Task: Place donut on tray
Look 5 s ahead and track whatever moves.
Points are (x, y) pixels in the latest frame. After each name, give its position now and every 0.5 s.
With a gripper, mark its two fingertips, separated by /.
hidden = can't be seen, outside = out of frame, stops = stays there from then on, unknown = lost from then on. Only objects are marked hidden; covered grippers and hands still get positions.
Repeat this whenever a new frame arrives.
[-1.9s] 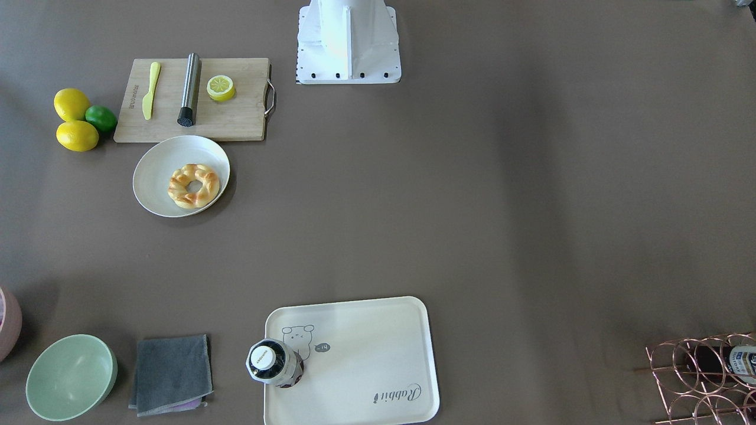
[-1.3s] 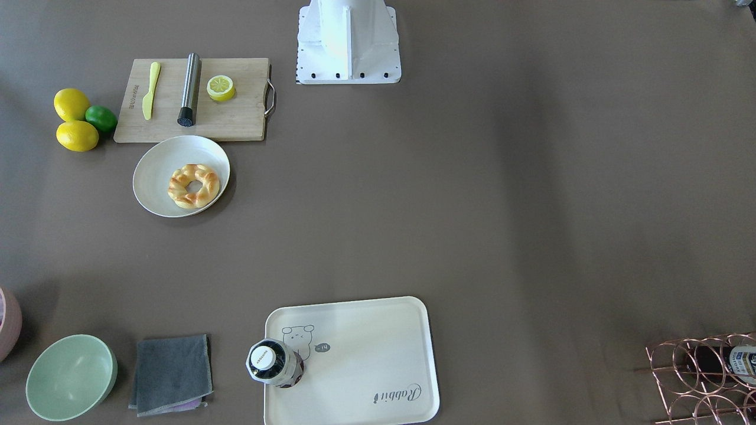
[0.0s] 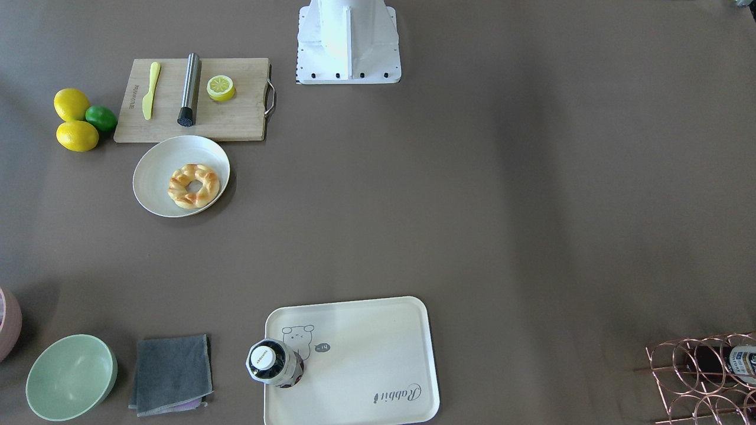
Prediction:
robot's right gripper: outside outside outside (69, 186)/(24, 200) (132, 182)/(93, 197) (154, 181)/(119, 193) (155, 181)/(123, 192) (156, 182)/(135, 189) (144, 180)/(141, 181) (135, 167)/(134, 167) (144, 176)/(143, 176)

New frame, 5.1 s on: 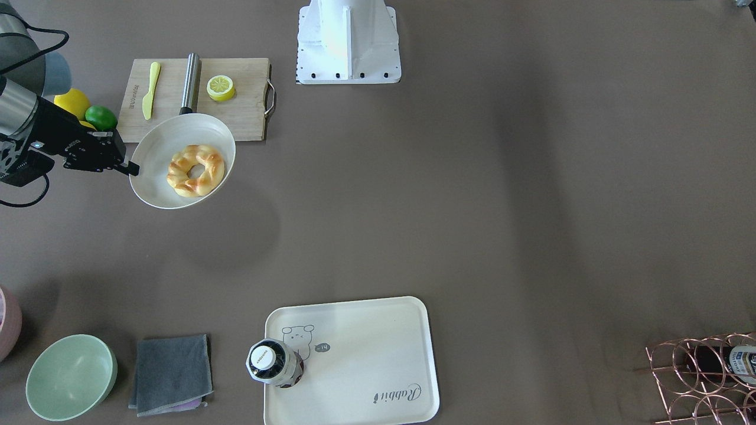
white plate: (182, 162) (212, 172) (292, 167) (371, 162) (382, 163) (394, 164) (402, 166) stops
golden braided donut: (195, 170) (225, 182) (302, 179) (379, 175) (391, 177) (403, 178) (410, 180) stops
robot's left gripper: outside outside outside/(755, 161) (629, 187)/(598, 184) (535, 190)/(501, 185) (500, 182)/(465, 173) (480, 172)/(444, 161) (460, 171)/(440, 165) (454, 168)/(448, 166) stops
robot's right gripper: (149, 178)/(148, 178) (218, 186)/(217, 186) (292, 167)/(291, 167) (328, 155)/(327, 156) (341, 159)/(339, 159) (346, 163)/(344, 163) (346, 168)/(345, 168) (344, 170)/(342, 170) (344, 169)/(343, 169) (346, 165)/(345, 165) (358, 163)/(328, 165)

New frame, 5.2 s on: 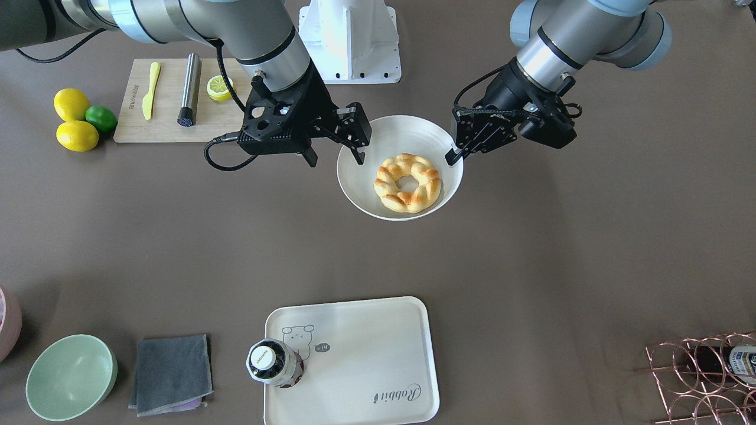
white plate: (399, 168) (422, 186) (453, 208) (497, 234) (515, 265) (463, 304) (420, 333) (380, 360) (374, 362) (368, 364) (365, 365)
golden braided donut: (408, 183) (430, 201) (460, 222) (503, 250) (520, 281) (469, 319) (429, 347) (391, 372) (385, 372) (379, 372) (376, 372)
robot's left gripper: (451, 164)/(449, 164) (458, 174)/(456, 174) (526, 192)/(525, 192) (583, 210)/(581, 210) (571, 237)/(569, 238) (505, 274)/(503, 275) (433, 304)/(431, 305) (411, 321)/(410, 323) (405, 322)/(403, 323) (407, 312)/(390, 328) (422, 304)/(397, 328)
robot's right gripper: (361, 161)/(317, 164) (357, 156)/(305, 159) (329, 171)/(275, 172) (249, 211)/(195, 211) (105, 241)/(39, 245) (14, 228)/outside outside outside stops

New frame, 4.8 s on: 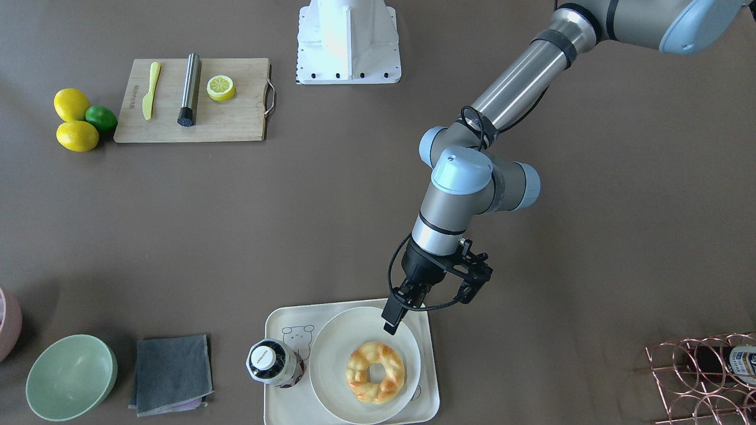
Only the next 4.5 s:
robot's left gripper: (414, 308)/(390, 332) (455, 279)/(427, 302) (569, 225)/(530, 241) (728, 195)/(679, 203) outside outside outside outside outside outside

